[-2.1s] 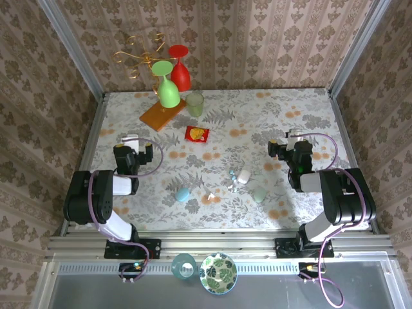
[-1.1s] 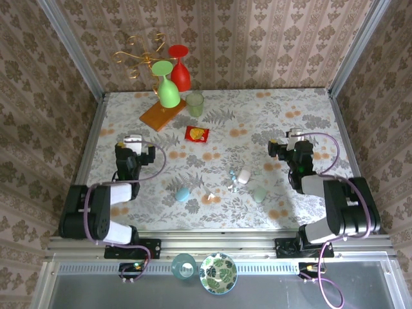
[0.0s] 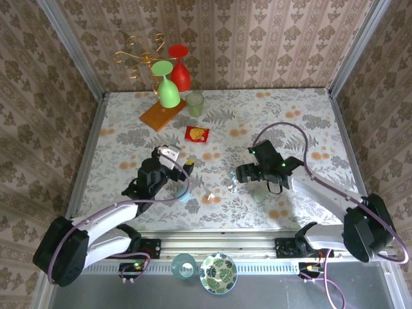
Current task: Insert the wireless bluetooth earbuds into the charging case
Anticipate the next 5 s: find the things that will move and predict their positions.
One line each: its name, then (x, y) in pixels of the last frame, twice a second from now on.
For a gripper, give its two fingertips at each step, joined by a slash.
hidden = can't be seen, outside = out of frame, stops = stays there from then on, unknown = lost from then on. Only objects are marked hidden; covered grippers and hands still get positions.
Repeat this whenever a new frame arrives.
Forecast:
white charging case: hidden hidden hidden hidden hidden hidden (233, 158) (232, 158) (225, 158) (219, 158) (219, 159)
robot's left gripper: (169, 148)/(190, 159) (171, 148)/(192, 159) (171, 149)/(192, 160) (173, 148)/(193, 158) (173, 147)/(194, 157) (192, 141)/(211, 148) (215, 148)/(223, 152) (225, 155)/(230, 158) (227, 157)/(229, 158) (215, 157)/(216, 159) (216, 166)/(216, 169)
robot's right gripper: (241, 173)/(263, 169) (231, 175)/(250, 168) (232, 183)/(248, 176) (235, 181)/(250, 177) (236, 182)/(249, 178) (231, 166)/(242, 160) (226, 163)/(236, 155) (225, 162)/(234, 152) (224, 164)/(235, 152) (230, 167)/(240, 151) (220, 170)/(222, 159)

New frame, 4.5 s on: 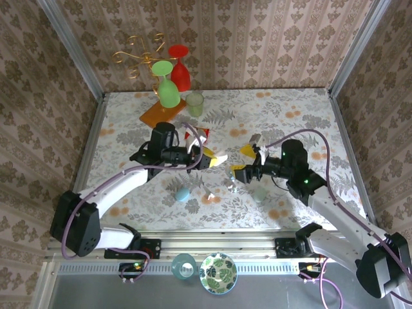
white charging case: (219, 158) (219, 159) (219, 160) (220, 156) (221, 149) (221, 149) (220, 152) (219, 151) (216, 146) (207, 142) (198, 143)
robot's left gripper: (215, 157)/(216, 159) (216, 166)/(216, 169) (215, 167)/(215, 171) (216, 151)/(218, 167) (218, 146)/(220, 156) (220, 147)/(221, 156) (221, 153)/(221, 155) (220, 156)/(221, 159) (214, 149)/(215, 151) (206, 149)/(207, 152) (194, 147)/(195, 149)
robot's right gripper: (230, 167)/(240, 152) (220, 170)/(222, 159) (220, 171)/(220, 168) (223, 159)/(223, 156) (224, 152)/(224, 149) (223, 152)/(223, 149) (224, 154)/(226, 145) (226, 144)/(231, 136) (234, 136)/(248, 128) (247, 148)/(263, 148) (223, 179)/(235, 180)

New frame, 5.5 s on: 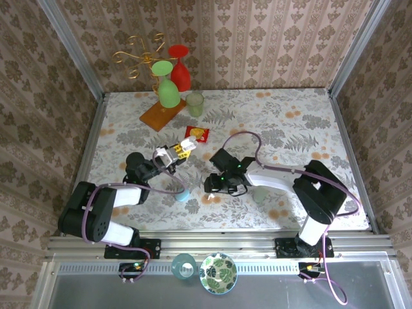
white charging case: (189, 144) (189, 144) (188, 144) (189, 147) (190, 151) (193, 153) (197, 152) (199, 152) stops
robot's left gripper: (188, 147)/(189, 150) (187, 148)/(189, 150) (187, 147)/(188, 150) (187, 147)/(188, 150) (188, 149)/(189, 151) (191, 156)/(192, 159) (197, 155)/(198, 157) (199, 156)/(201, 158) (200, 153)/(201, 155) stops
robot's right gripper: (208, 189)/(218, 190) (208, 192)/(215, 191) (208, 194)/(214, 193) (209, 193)/(212, 193) (210, 177)/(214, 176) (208, 155)/(211, 152) (200, 144)/(203, 141) (197, 144)/(200, 141) (197, 144)/(200, 142) (196, 145)/(200, 142) (194, 147)/(205, 138)

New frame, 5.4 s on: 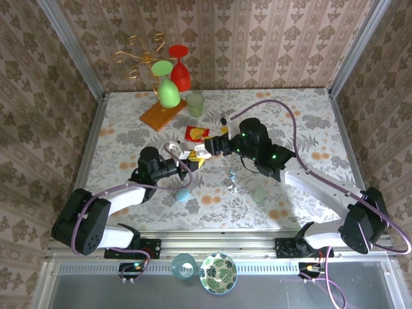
robot's right gripper: (206, 138)/(221, 130) (234, 149)/(246, 151) (229, 182)/(237, 182) (227, 184)/(234, 184) (225, 187)/(231, 186) (227, 188)/(230, 188) (228, 181)/(231, 180) (225, 157)/(228, 155) (212, 152)/(214, 149) stops

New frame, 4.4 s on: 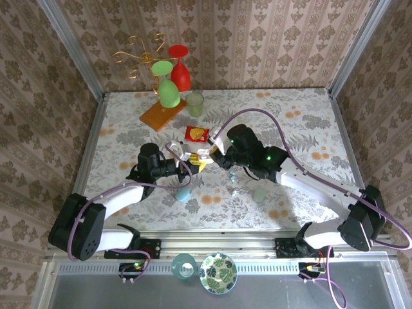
white charging case: (205, 156) (206, 156) (206, 157) (205, 157) (205, 158) (205, 159) (206, 161) (207, 162) (208, 162) (215, 147) hidden
robot's left gripper: (204, 160)/(205, 162) (204, 159)/(205, 162) (204, 159)/(205, 161) (204, 160)/(204, 163) (203, 160)/(204, 163) (203, 160)/(204, 163) (203, 160)/(204, 162) (206, 164)/(206, 166) (206, 163)/(206, 166) (200, 149)/(206, 168) (186, 143)/(201, 160)
robot's right gripper: (212, 152)/(214, 149) (211, 153)/(214, 150) (208, 157)/(213, 149) (210, 143)/(224, 134) (204, 146)/(219, 142) (206, 149)/(221, 144) (211, 158)/(223, 147) (211, 166)/(213, 155) (211, 165)/(212, 161) (216, 158)/(217, 154) (230, 136)/(233, 136)

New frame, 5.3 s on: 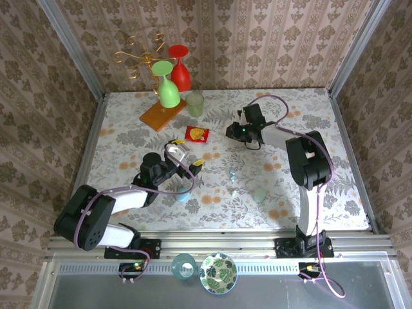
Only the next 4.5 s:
blue charging case: (183, 194) (183, 194) (183, 194) (183, 194) (183, 194) (183, 194) (183, 194) (186, 191) (198, 179) (214, 169)
robot's left gripper: (185, 143)/(202, 159) (184, 142)/(201, 157) (182, 144)/(200, 159) (175, 157)/(194, 169) (170, 178)/(189, 188) (175, 190)/(189, 197) (175, 192)/(187, 198) (177, 194)/(185, 198) (194, 177)/(200, 182) (212, 168)/(216, 175)
robot's right gripper: (228, 133)/(231, 134) (222, 126)/(227, 128) (232, 130)/(246, 134) (235, 143)/(251, 143) (232, 142)/(247, 142) (231, 144)/(246, 143) (231, 144)/(246, 143) (231, 143)/(246, 142) (226, 146)/(237, 150) (218, 165)/(224, 170)

